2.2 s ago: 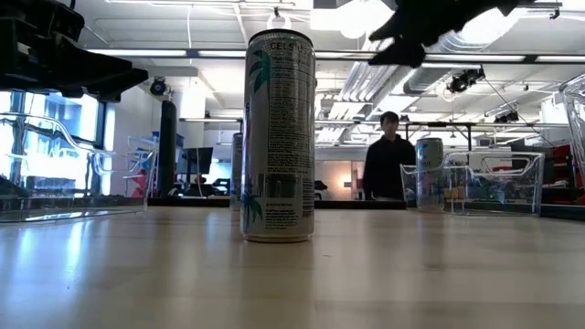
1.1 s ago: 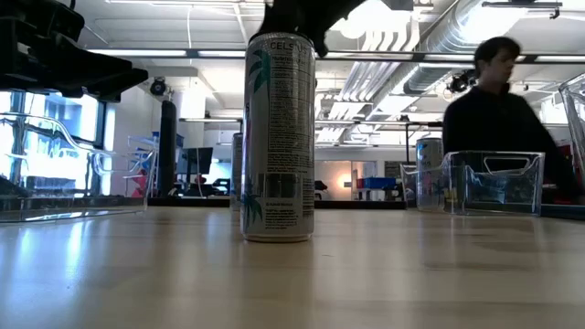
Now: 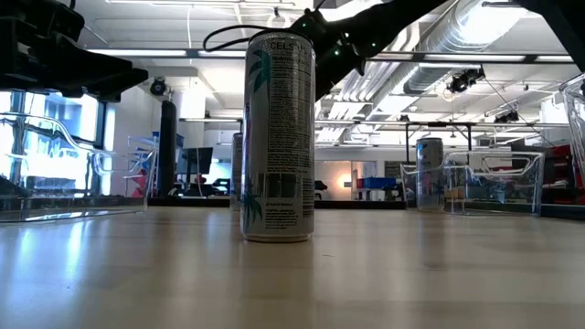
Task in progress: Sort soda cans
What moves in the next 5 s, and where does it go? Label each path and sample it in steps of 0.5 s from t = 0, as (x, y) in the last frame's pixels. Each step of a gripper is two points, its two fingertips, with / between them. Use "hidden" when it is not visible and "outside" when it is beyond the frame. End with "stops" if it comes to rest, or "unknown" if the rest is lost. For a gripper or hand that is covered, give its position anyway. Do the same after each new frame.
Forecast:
robot's right gripper: (256, 129)/(268, 131) (256, 114)/(267, 119) (258, 121)/(274, 122) (266, 130)/(279, 129) (257, 116)/(270, 118) (259, 125)/(269, 127) (257, 135)/(267, 135) (260, 138)/(269, 138) (255, 134)/(262, 134) (290, 123)/(291, 129) (333, 112)/(338, 115)

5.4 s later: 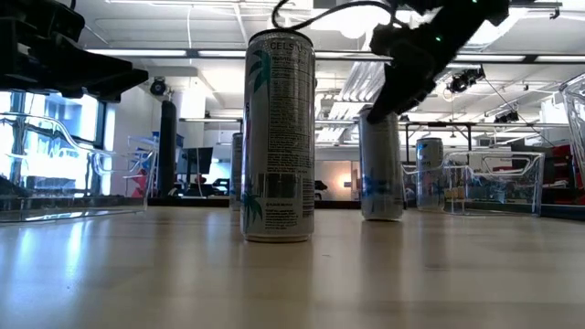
silver and blue Celsius Arctic Vibe can: (380, 164) (386, 164) (387, 164) (399, 164) (408, 165) (405, 165) (406, 173) (413, 186) (420, 199) (407, 199) (397, 198)
robot's right gripper: (371, 121)/(376, 125) (382, 133)/(383, 137) (379, 115)/(387, 122) (412, 111)/(420, 114) (396, 98)/(409, 106) (394, 113)/(408, 121) (406, 141)/(419, 143) (428, 152)/(394, 144) (439, 186)/(401, 184) (427, 198)/(391, 195) (411, 210)/(383, 206)

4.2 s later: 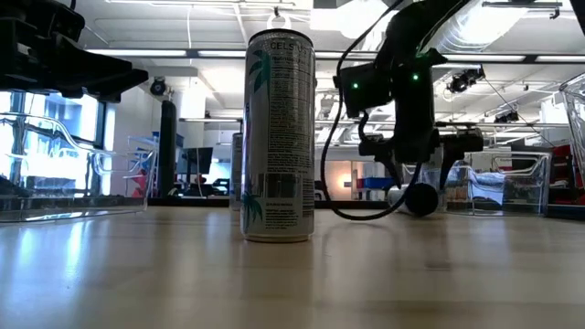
silver and blue Celsius Arctic Vibe can: (413, 199) (403, 199) (393, 196) (381, 181) (354, 158) (357, 162) (357, 164) (364, 164) (367, 164) (367, 164) (397, 143)
robot's right gripper: (439, 189)/(402, 188) (421, 205)/(385, 202) (407, 212)/(379, 205) (367, 171)/(348, 164) (340, 110)/(333, 115) (348, 110)/(341, 121) (338, 103)/(337, 120) (355, 109)/(359, 114) (360, 109)/(365, 117) (353, 120)/(360, 128) (360, 106)/(366, 112)

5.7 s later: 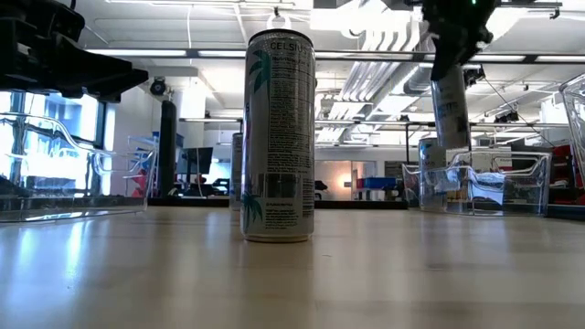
silver and blue Celsius Arctic Vibe can: (450, 104) (456, 144) (455, 157) (455, 165) (455, 167) (455, 168) (454, 168) (454, 169) (455, 171) stops
robot's right gripper: (434, 82)/(445, 81) (447, 126)/(461, 124) (438, 128)/(456, 127) (438, 138)/(456, 136) (438, 142)/(457, 139) (438, 143)/(457, 139) (437, 139)/(457, 136) (436, 142)/(457, 139) stops

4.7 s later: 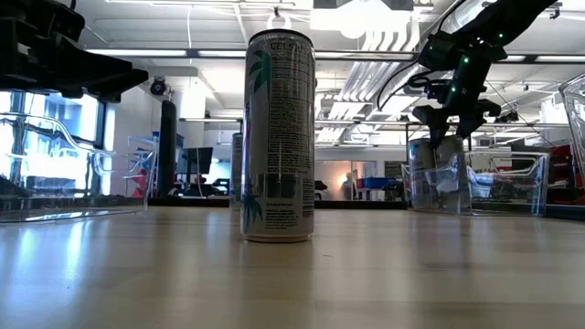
silver and blue Celsius Arctic Vibe can: (452, 174) (454, 175) (454, 175) (454, 175) (454, 175) (455, 175) (461, 175) stops
robot's right gripper: (435, 146)/(455, 143) (433, 139)/(455, 135) (437, 124)/(457, 120) (445, 148)/(453, 148) (453, 183)/(455, 182) (454, 192)/(456, 191) (457, 192)/(459, 191) (468, 191)/(470, 190) (463, 185)/(465, 183) (456, 128)/(460, 126) (443, 123)/(465, 122)

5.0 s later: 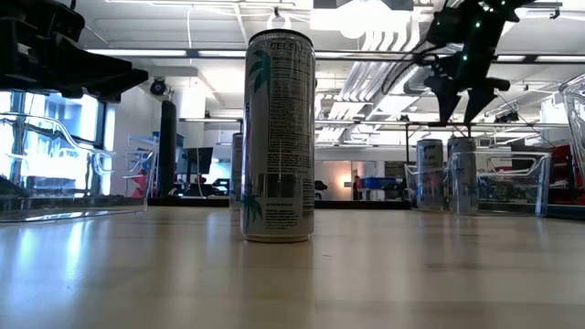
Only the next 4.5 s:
robot's right gripper: (441, 124)/(463, 123) (443, 141)/(465, 137) (443, 141)/(465, 136) (446, 154)/(467, 146) (447, 145)/(468, 139) (447, 146)/(469, 139) (452, 146)/(474, 137) (454, 143)/(474, 132) (455, 156)/(476, 144) (450, 159)/(470, 150)

